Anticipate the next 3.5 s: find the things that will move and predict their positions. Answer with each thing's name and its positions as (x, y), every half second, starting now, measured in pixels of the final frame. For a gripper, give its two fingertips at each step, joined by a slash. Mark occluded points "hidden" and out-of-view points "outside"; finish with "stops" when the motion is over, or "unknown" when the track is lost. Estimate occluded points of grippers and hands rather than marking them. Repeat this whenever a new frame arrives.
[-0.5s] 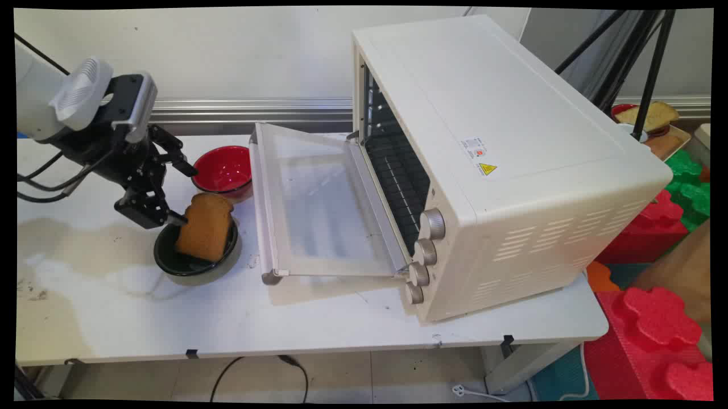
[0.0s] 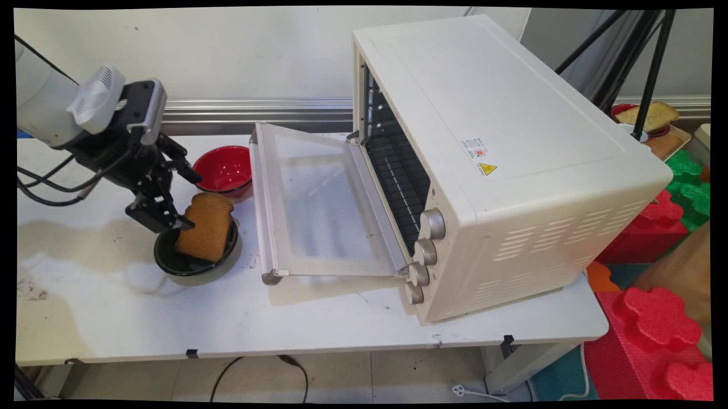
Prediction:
glass oven door: (322, 204) (322, 204) (322, 204) (323, 203) (325, 201) (327, 199) (333, 185) (346, 173)
black robot gripper: (192, 226)/(201, 180) (208, 228)/(214, 198) (224, 231)/(227, 216) (239, 233)/(240, 225) (252, 236)/(252, 228) (265, 238)/(265, 230) (282, 219)/(281, 212) (307, 200)/(306, 192)

